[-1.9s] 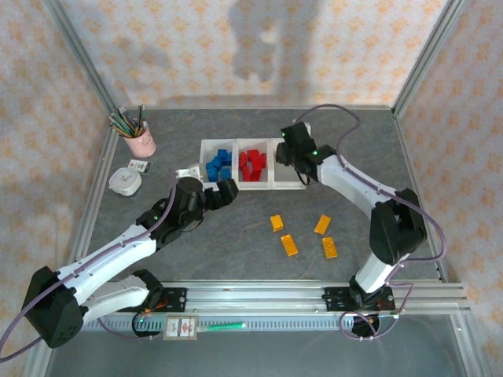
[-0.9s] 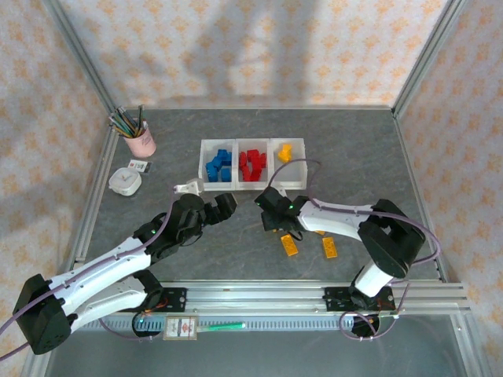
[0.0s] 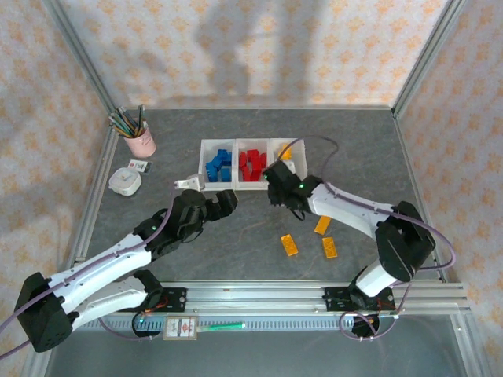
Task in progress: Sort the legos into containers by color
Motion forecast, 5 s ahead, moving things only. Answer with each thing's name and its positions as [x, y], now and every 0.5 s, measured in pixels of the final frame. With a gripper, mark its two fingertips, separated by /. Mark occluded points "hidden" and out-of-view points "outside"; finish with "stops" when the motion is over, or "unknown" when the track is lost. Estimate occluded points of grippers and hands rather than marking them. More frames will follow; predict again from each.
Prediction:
robot's left gripper: [206, 198]/[230, 190] [212, 190]/[238, 183] [211, 188]/[236, 181] [209, 188]/[235, 180] [212, 191]/[237, 184] [225, 207]/[250, 204] [226, 208]/[251, 204] [225, 207]/[249, 203] [217, 194]/[242, 189] [208, 186]/[233, 179] [210, 183]/[236, 176]
robot's right gripper: [275, 193]/[283, 192] [285, 162]/[292, 162] [281, 166]/[291, 166] [281, 163]/[289, 163] [284, 174]/[294, 174] [284, 223]/[298, 222] [277, 242]/[293, 240] [284, 241]/[292, 240] [280, 191]/[290, 192] [285, 166]/[295, 167] [280, 163]/[291, 164]

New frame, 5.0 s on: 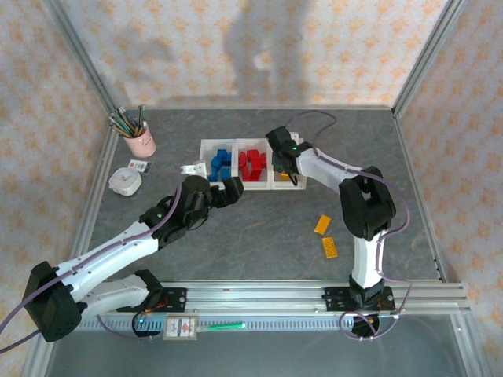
rectangular orange lego brick: [322, 225] [322, 225] [322, 225] hidden hidden hidden hidden hidden hidden [285, 160] [285, 160]
robot's left gripper: [210, 183]/[236, 176] [212, 181]/[237, 174] [225, 186]/[250, 181] [238, 194]/[263, 190] [238, 193]/[263, 189] [237, 192]/[262, 188] [226, 187]/[251, 181] [212, 185]/[236, 177] [210, 184]/[235, 176] [216, 187]/[240, 181] [240, 198]/[264, 194]
robot's right gripper: [280, 163]/[291, 163] [281, 154]/[292, 154] [306, 179]/[325, 183] [316, 221]/[336, 228] [314, 222]/[326, 227] [315, 219]/[323, 221] [294, 175]/[303, 176] [282, 157]/[291, 158] [279, 158]/[290, 158] [295, 166]/[313, 169] [314, 210]/[336, 218]

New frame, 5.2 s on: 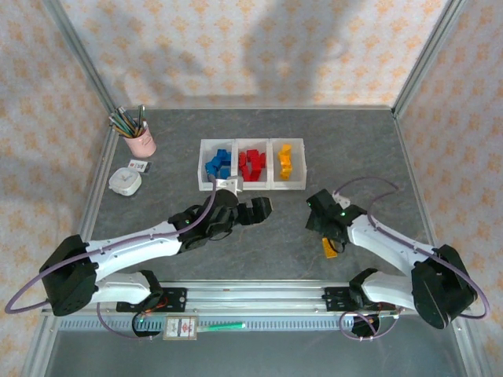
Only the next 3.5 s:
rectangular orange lego brick: [329, 247] [324, 248] [311, 237] [303, 199] hidden hidden [285, 150] [285, 150]
robot's left gripper: [244, 201]/[268, 197] [246, 203]/[269, 200] [244, 203]/[268, 199] [237, 194]/[261, 190] [223, 183]/[247, 177] [218, 180]/[242, 173] [164, 166]/[192, 154] [132, 186]/[159, 175]
robot's right gripper: [314, 223]/[336, 231] [305, 239]/[325, 246] [309, 243]/[317, 245] [300, 197]/[308, 199] [289, 152]/[296, 154] [278, 145]/[293, 148] [343, 147]/[369, 162] [362, 178]/[387, 193]

